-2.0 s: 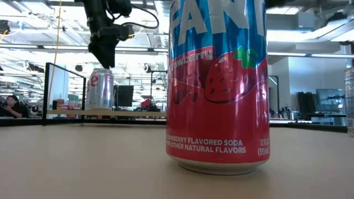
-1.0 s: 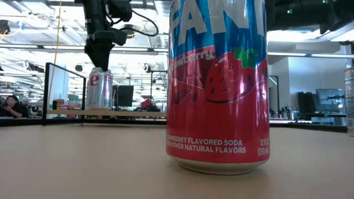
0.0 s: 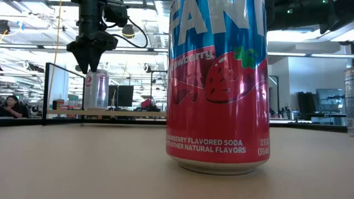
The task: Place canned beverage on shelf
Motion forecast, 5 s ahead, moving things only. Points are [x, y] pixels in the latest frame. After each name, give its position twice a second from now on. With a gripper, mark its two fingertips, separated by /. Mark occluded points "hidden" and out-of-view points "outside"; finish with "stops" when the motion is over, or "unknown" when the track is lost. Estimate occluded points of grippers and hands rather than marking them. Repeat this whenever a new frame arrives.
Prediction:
silver Diet Coke can: [96, 90] [97, 90] [97, 90] [97, 90] [97, 90] [95, 91] [92, 91] stops
robot's left gripper: [88, 74]/[95, 72] [84, 71]/[92, 65] [109, 64]/[113, 58] [107, 76]/[107, 76] [104, 80]/[104, 80] [106, 82]/[106, 82] [102, 83]/[102, 83] [108, 75]/[108, 75] [100, 70]/[100, 70] [100, 64]/[100, 64] [95, 73]/[95, 73]

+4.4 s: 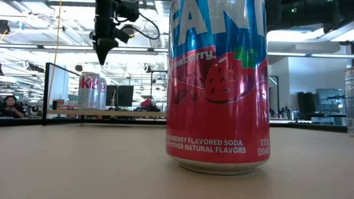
silver Diet Coke can: [89, 91] [89, 91] [89, 91] [89, 91] [89, 91] [89, 91] [84, 91] stops
robot's left gripper: [102, 65]/[102, 65] [93, 73]/[93, 73] [97, 73]/[97, 73] [101, 74]/[101, 74] [101, 71]/[101, 71] [101, 77]/[101, 77] [96, 79]/[96, 79] [97, 76]/[97, 76] [110, 45]/[110, 45] [105, 32]/[105, 32] [109, 30]/[109, 30]
robot's right gripper: [221, 20]/[220, 27] [221, 16]/[220, 25] [221, 17]/[220, 25] [221, 17]/[220, 25] [221, 18]/[220, 25] [221, 17]/[220, 25] [221, 17]/[220, 25] [221, 14]/[220, 24] [218, 16]/[221, 27] [211, 54]/[221, 61] [198, 86]/[208, 90]

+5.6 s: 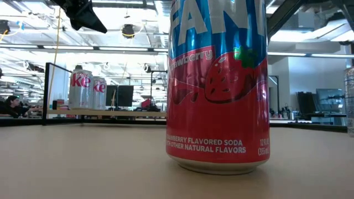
red strawberry Fanta can: hidden hidden hidden hidden [130, 68] [119, 88] [118, 90] stops
robot's left gripper: [107, 32]/[107, 32] [106, 33]/[106, 33] [105, 34]/[105, 34] [106, 33]/[106, 33] [103, 37]/[103, 37] [102, 38]/[102, 38] [101, 38]/[101, 38] [101, 40]/[101, 40] [113, 70]/[113, 70] [121, 74]/[121, 74] [120, 76]/[120, 76]
robot's right gripper: [187, 96]/[197, 99] [191, 99]/[199, 101] [196, 57]/[205, 58] [162, 23]/[170, 29] [120, 52]/[130, 59] [109, 72]/[119, 77] [107, 71]/[120, 78] [123, 42]/[133, 51] [164, 32]/[169, 42] [204, 25]/[206, 37] [209, 23]/[214, 34]

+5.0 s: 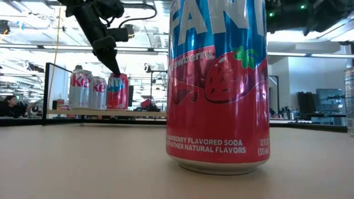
robot's left gripper: [120, 76]/[120, 76] [117, 78]/[117, 78] [116, 91]/[116, 91] [117, 91]/[117, 91] [119, 89]/[119, 89] [120, 90]/[120, 90] [134, 68]/[134, 68] outside outside outside outside
robot's right gripper: [209, 23]/[214, 34] [208, 24]/[213, 34] [208, 24]/[213, 34] [208, 24]/[213, 34] [208, 24]/[213, 34] [207, 26]/[212, 35] [207, 26]/[212, 35] [207, 25]/[212, 36] [214, 14]/[218, 31] [221, 13]/[228, 29] [218, 19]/[227, 32]

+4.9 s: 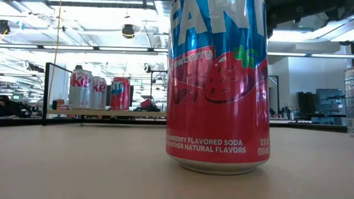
red strawberry Fanta can: [218, 82] [218, 82] [218, 82] [218, 82] [218, 82] [218, 82] [218, 82] [218, 82] [224, 81] [202, 40] [170, 45]
robot's left gripper: outside outside outside outside outside [242, 17]/outside [236, 27]/outside [235, 37]/outside [238, 34]/outside [222, 3]/outside outside

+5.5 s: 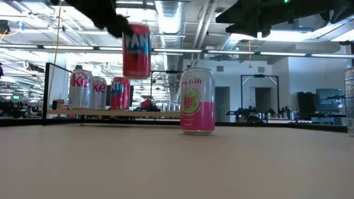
red strawberry Fanta can: [137, 51] [138, 80] [139, 91] [139, 91] [139, 91] [139, 91] [139, 91] [139, 91] [131, 91] [121, 90] [113, 90]
robot's left gripper: [141, 37]/[135, 32] [139, 69]/[140, 65] [140, 82]/[142, 77] [139, 82]/[142, 76] [137, 75]/[140, 68] [144, 62]/[149, 56] [154, 66]/[155, 66] [156, 76]/[156, 76] [147, 76]/[147, 76] [136, 80]/[136, 80] [126, 68]/[126, 68]

